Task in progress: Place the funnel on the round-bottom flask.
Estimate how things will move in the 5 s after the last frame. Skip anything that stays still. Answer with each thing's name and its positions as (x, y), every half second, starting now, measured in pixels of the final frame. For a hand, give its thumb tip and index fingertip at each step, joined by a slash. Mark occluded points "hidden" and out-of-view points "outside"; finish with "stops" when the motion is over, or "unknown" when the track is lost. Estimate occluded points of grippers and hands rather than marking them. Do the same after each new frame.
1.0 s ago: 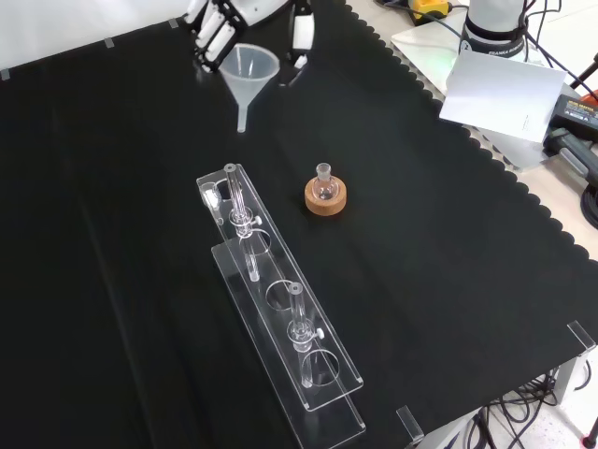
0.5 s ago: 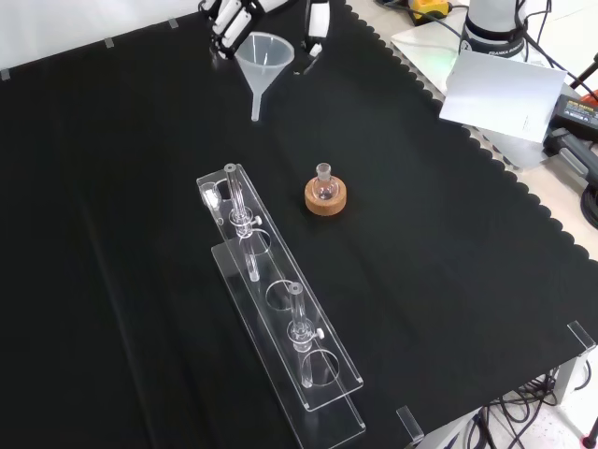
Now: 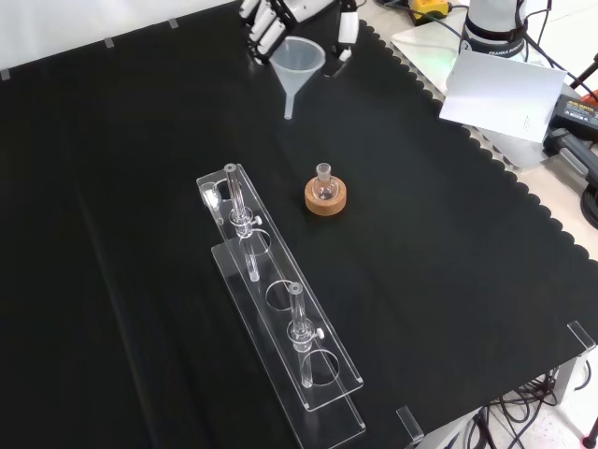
translucent plastic funnel: (296, 68) (311, 82) (327, 96) (332, 109) (331, 120) (330, 122) (329, 123) (324, 127) (323, 130) (323, 133) (325, 137)
white five-fingered robot hand: (328, 75)/(265, 66) (343, 88)/(281, 82) (358, 102)/(298, 98) (362, 114)/(304, 112) (360, 126)/(304, 124) (358, 128)/(303, 126) (357, 130)/(302, 128) (352, 132)/(298, 131) (351, 135)/(297, 133) (351, 137)/(297, 136) (352, 141)/(299, 141)

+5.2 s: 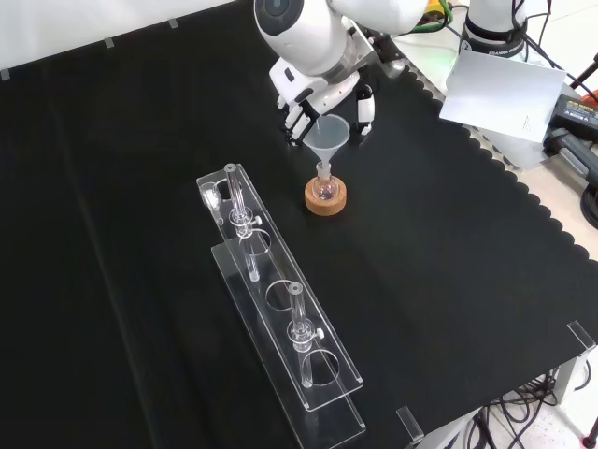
white five-fingered robot hand: (353, 143)/(300, 144) (353, 147)/(300, 147) (353, 150)/(300, 151) (353, 153)/(300, 154) (355, 156)/(301, 157) (355, 155)/(301, 156) (355, 153)/(301, 154) (357, 154)/(297, 155) (359, 155)/(290, 157) (360, 156)/(285, 156) (361, 152)/(283, 147)

